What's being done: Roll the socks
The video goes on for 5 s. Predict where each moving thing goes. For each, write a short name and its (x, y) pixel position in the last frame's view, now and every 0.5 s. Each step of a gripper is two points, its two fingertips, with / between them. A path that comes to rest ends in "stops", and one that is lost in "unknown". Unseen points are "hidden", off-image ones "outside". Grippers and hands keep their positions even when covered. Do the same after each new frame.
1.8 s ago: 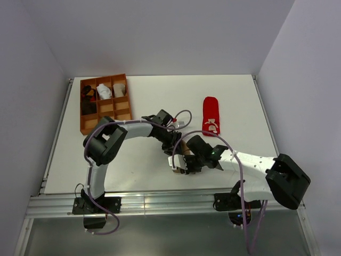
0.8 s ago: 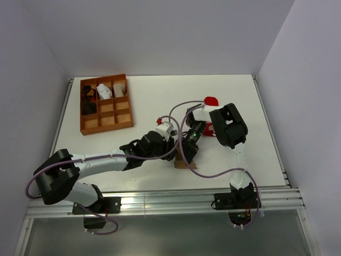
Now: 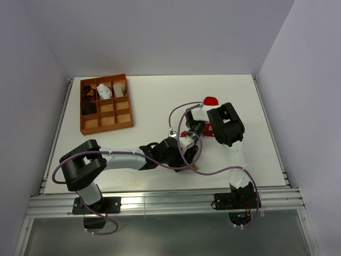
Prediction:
brown sock: (186, 157) (190, 158) (191, 159) (191, 159) (190, 158) (189, 158) (188, 156) (187, 153) (187, 153) (184, 152) (182, 151)
robot's left gripper: (181, 160)/(186, 166) (188, 164)/(188, 164) (190, 164)/(190, 164) (189, 164)/(189, 164) (187, 162)/(187, 162) (187, 162)/(187, 162) (186, 159)/(186, 159) (185, 157)/(185, 157) (184, 157)/(184, 157) (183, 156)/(183, 156) (174, 151)/(177, 149)
robot's right gripper: (187, 165)/(187, 165) (190, 164)/(191, 163) (201, 144)/(203, 140) (205, 148)/(208, 141) (200, 168)/(201, 156) (194, 170)/(194, 158) (194, 165)/(194, 153) (193, 169)/(192, 157) (190, 165)/(190, 153) (188, 158)/(188, 156) (187, 158)/(187, 155)

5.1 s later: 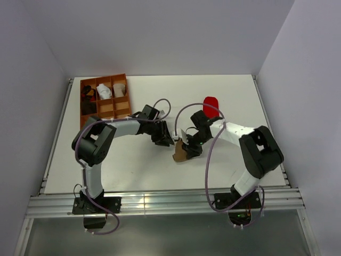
brown sock: (182, 151) (183, 151) (186, 152) (187, 153) (190, 154) (192, 155) (191, 154) (187, 154) (183, 153) (181, 153) (178, 154)
robot's left gripper: (170, 145)/(173, 143) (165, 138)/(171, 138) (181, 148)/(186, 152) (184, 155)/(189, 159) (189, 157)/(189, 157) (191, 155)/(191, 155) (189, 154)/(189, 154) (185, 154)/(185, 154) (183, 155)/(183, 155) (182, 155)/(182, 155) (166, 150)/(171, 148)
robot's right gripper: (187, 158)/(187, 156) (187, 158)/(187, 157) (190, 160)/(190, 160) (190, 160)/(191, 160) (191, 153)/(194, 151) (206, 138)/(209, 135) (207, 151)/(211, 141) (196, 164)/(196, 150) (191, 167)/(190, 153) (187, 158)/(187, 154) (184, 158)/(184, 155)

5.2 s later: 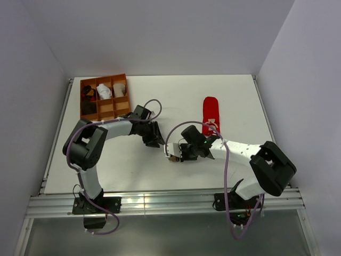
brown sock: (177, 155) (177, 154) (178, 154) (178, 153) (179, 152) (181, 150) (183, 148) (184, 147) (185, 146) (189, 145) (191, 144)
robot's left gripper: (160, 146)/(165, 144) (150, 144)/(156, 142) (163, 156)/(173, 160) (173, 153)/(183, 162) (178, 152)/(185, 163) (177, 150)/(182, 162) (178, 150)/(183, 162) (179, 151)/(183, 161) (182, 156)/(182, 156) (184, 154)/(185, 155) (186, 149)/(186, 150)
robot's right gripper: (184, 158)/(183, 155) (184, 156)/(184, 153) (184, 156)/(184, 153) (184, 156)/(184, 153) (184, 156)/(184, 154) (185, 156)/(184, 154) (187, 157)/(186, 154) (188, 157)/(187, 155) (190, 158)/(189, 156) (195, 156)/(194, 150) (201, 139)/(203, 131)

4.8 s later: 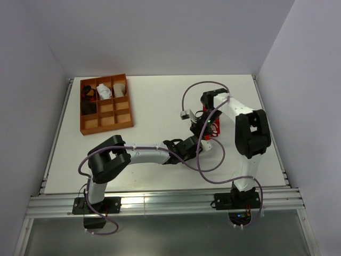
brown sock: (192, 145) (191, 144) (164, 120) (118, 106) (111, 103) (108, 105) stops
robot's left gripper: (186, 152)/(186, 152) (186, 146)/(186, 146) (163, 126)/(163, 126) (111, 92)/(111, 92) (103, 101)/(104, 101) (106, 104)/(106, 104) (107, 106)/(107, 106) (108, 109)/(109, 109) (109, 110)/(109, 110) (109, 110)/(110, 110) (106, 113)/(112, 110)
robot's right gripper: (198, 148)/(198, 142) (202, 131)/(205, 124) (213, 117)/(218, 111) (212, 111)/(218, 106) (210, 112)/(215, 107) (208, 113)/(213, 109) (208, 116)/(213, 112) (208, 118)/(213, 114) stops

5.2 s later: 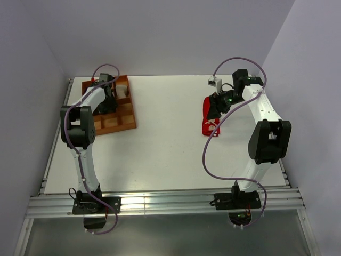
red patterned sock: (211, 116) (211, 116) (211, 116) (211, 116) (211, 116) (211, 116) (211, 116) (210, 116) (205, 121) (199, 128) (193, 135)
robot's left gripper: (105, 114)/(113, 110) (104, 114)/(114, 111) (104, 114)/(115, 111) (105, 107)/(116, 103) (114, 93)/(126, 89) (131, 96)/(142, 93) (130, 93)/(142, 90) (131, 93)/(142, 90) (134, 103)/(142, 102) (158, 121)/(164, 122) (178, 141)/(183, 144)
robot's right gripper: (206, 119)/(211, 114) (203, 120)/(208, 115) (204, 120)/(209, 115) (206, 119)/(212, 113) (213, 134)/(218, 126) (215, 138)/(219, 127) (212, 139)/(214, 128) (212, 134)/(212, 131) (199, 136)/(199, 134) (187, 154)/(187, 152) (190, 151)/(191, 152)

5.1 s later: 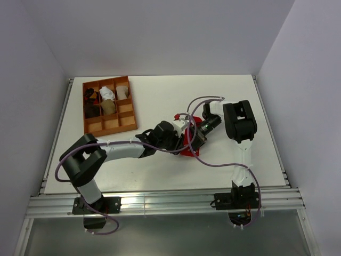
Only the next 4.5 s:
robot's left gripper: (180, 145)/(184, 148) (183, 147)/(188, 151) (182, 148)/(187, 152) (187, 148)/(188, 148) (186, 148)/(186, 148) (183, 150)/(183, 150) (180, 153)/(180, 153) (179, 155)/(179, 155) stops
robot's right gripper: (190, 152)/(191, 152) (190, 153)/(191, 153) (190, 152)/(191, 153) (191, 152)/(192, 152) (199, 135)/(204, 134) (208, 138)/(213, 133) (192, 160)/(193, 150) (185, 165)/(184, 155) (183, 161)/(183, 158) (187, 156)/(187, 154)

